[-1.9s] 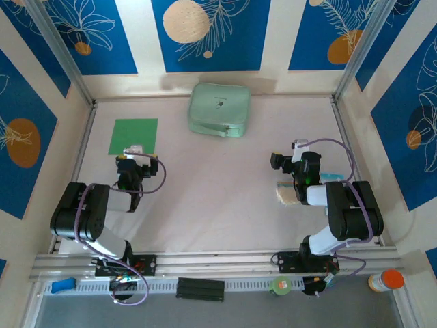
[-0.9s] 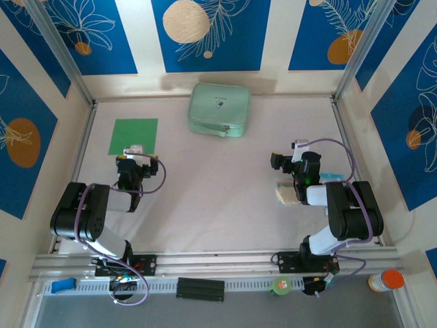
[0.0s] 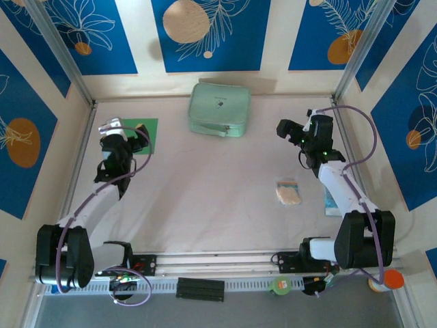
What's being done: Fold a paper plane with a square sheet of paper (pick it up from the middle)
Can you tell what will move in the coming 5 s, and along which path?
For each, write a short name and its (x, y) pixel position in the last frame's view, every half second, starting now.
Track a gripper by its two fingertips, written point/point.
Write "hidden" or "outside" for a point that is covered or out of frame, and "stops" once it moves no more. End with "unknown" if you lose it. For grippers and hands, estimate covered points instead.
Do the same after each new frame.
green square paper sheet: (134, 137) (134, 137) (134, 137) (147, 146) (175, 163) (197, 175) (206, 180) (204, 182) stops
robot's left gripper: (114, 135)/(138, 127) (131, 136)/(149, 124) (135, 140)/(151, 127) (140, 148)/(157, 136) (174, 175)/(192, 163) (208, 188)/(224, 174) (196, 178)/(213, 170) (193, 189)/(209, 179) (187, 181)/(209, 173) (191, 177)/(213, 180) (195, 182)/(216, 184)
robot's right gripper: (284, 125)/(305, 133) (275, 133)/(292, 145) (273, 133)/(289, 147) (271, 135)/(287, 149) (258, 141)/(274, 153) (238, 167)/(250, 174) (230, 173)/(234, 175) (226, 170)/(230, 173) (223, 159)/(232, 164) (246, 156)/(261, 167) (247, 156)/(262, 167)

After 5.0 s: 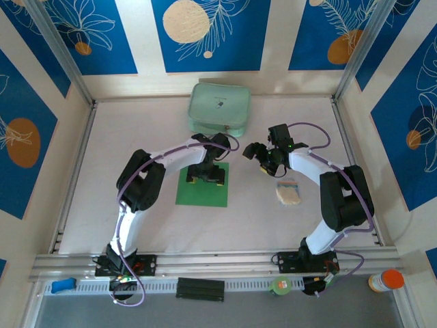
green square paper sheet: (203, 184) (203, 184) (203, 184) (203, 184) (203, 185) (212, 178) (214, 178) (211, 182) stops
robot's left gripper: (195, 182)/(216, 184) (194, 182)/(215, 184) (195, 184)/(215, 185) (195, 184)/(215, 185) (198, 184)/(209, 185) (213, 171)/(220, 169) (206, 177)/(212, 176) (203, 181)/(208, 180) (200, 183)/(208, 181) (195, 186)/(204, 184) (195, 187)/(205, 185)
robot's right gripper: (247, 156)/(262, 167) (246, 157)/(261, 168) (246, 158)/(261, 169) (247, 158)/(261, 169) (246, 158)/(261, 169) (243, 158)/(254, 167) (227, 169)/(233, 173) (219, 175)/(220, 175) (221, 178)/(222, 179) (221, 177)/(222, 177) (226, 164)/(230, 166)

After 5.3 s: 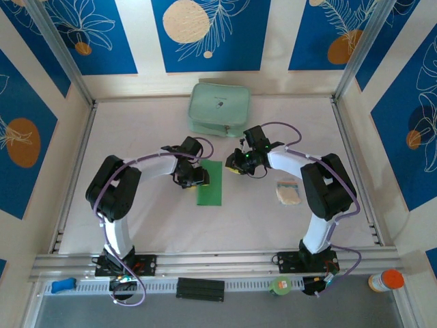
robot's left gripper: (195, 187)/(206, 185) (195, 187)/(206, 185) (195, 187)/(206, 186) (195, 186)/(207, 185) (201, 173)/(208, 171) (212, 182)/(214, 181) (206, 185)/(208, 185) (192, 188)/(194, 187) (204, 186)/(206, 185) (189, 199)/(191, 199) (205, 191)/(207, 190)
robot's right gripper: (227, 167)/(231, 169) (224, 173)/(226, 174) (219, 180)/(220, 181) stops

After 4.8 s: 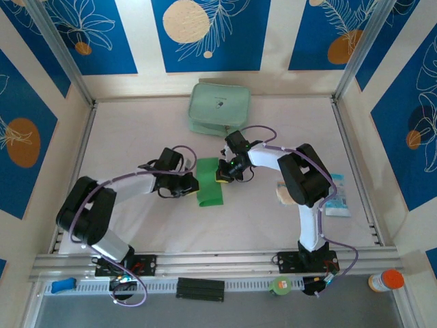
robot's left gripper: (197, 190)/(199, 190) (202, 198)/(204, 198) (196, 199)/(197, 199) (201, 205)/(202, 205) (195, 197)/(196, 196) (205, 178)/(206, 178) (201, 178)/(202, 177) (192, 174)/(193, 174) (201, 170)/(202, 169) (194, 168)/(195, 168) (193, 159)/(194, 159)

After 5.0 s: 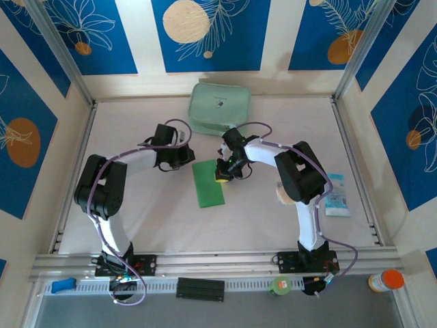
robot's left gripper: (194, 159)/(195, 159) (193, 166)/(194, 165) (184, 160)/(185, 159) (196, 170)/(197, 169) (196, 172)/(197, 171) (196, 172)/(197, 171) (196, 172)/(197, 171) (196, 172)/(198, 171) (190, 157)/(199, 152) (178, 170)/(191, 163) (188, 175)/(199, 166)
robot's right gripper: (220, 182)/(220, 182) (220, 182)/(220, 182) (220, 179)/(220, 179) (221, 176)/(221, 176) (208, 169)/(209, 169) (201, 185)/(201, 185) (204, 192)/(204, 192) (216, 207)/(216, 207) (219, 181)/(221, 181) (213, 186)/(219, 187) (213, 181)/(223, 185)

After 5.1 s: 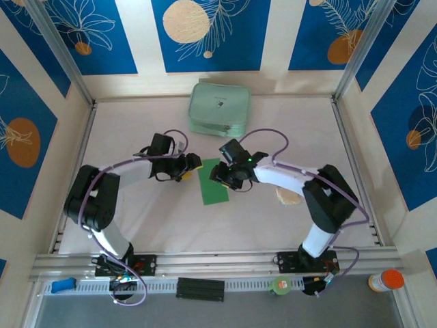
robot's left gripper: (192, 174)/(202, 166) (205, 172)/(211, 166) stops
robot's right gripper: (215, 179)/(225, 183) (229, 188)/(240, 194) (226, 188)/(235, 193) (226, 196)/(233, 199) (226, 197)/(231, 199) (226, 197)/(231, 199) (228, 198)/(232, 199) (227, 199)/(232, 201) (225, 198)/(229, 200) (224, 196)/(228, 198) (226, 195)/(227, 195)

